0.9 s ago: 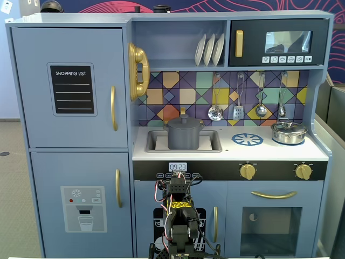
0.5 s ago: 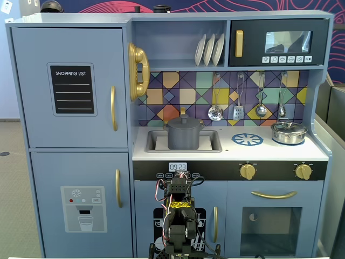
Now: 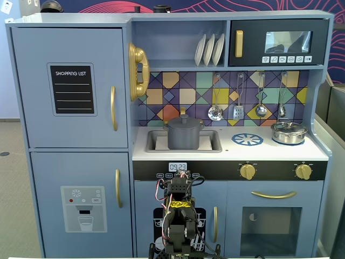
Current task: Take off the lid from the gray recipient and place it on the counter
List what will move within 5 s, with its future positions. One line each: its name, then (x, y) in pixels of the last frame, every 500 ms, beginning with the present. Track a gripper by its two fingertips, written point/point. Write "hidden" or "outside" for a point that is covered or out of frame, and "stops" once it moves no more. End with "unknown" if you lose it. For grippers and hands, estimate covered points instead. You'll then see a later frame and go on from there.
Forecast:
gray pot lid: (184, 122) (184, 122) (184, 122) (184, 122) (184, 122) (184, 122) (197, 124) (219, 128) (239, 133) (244, 144) (244, 146)
black robot gripper: (177, 183)/(181, 184) (176, 161)/(183, 161) (175, 138)/(184, 138) (175, 122)/(186, 122) (177, 119)/(187, 119) (180, 118)/(187, 118) (195, 119)/(200, 120) (217, 123)/(222, 124) (236, 128)/(241, 130) (241, 139)/(246, 141) (240, 140)/(246, 141)

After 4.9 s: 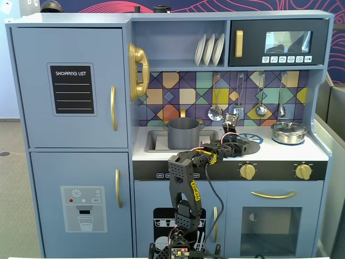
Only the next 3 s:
black robot gripper: (241, 141)/(247, 142) (234, 135)/(242, 137) (204, 134)/(213, 137) (177, 170)/(182, 170) (177, 178)/(181, 178) (177, 185)/(181, 185) (177, 185)/(181, 185)

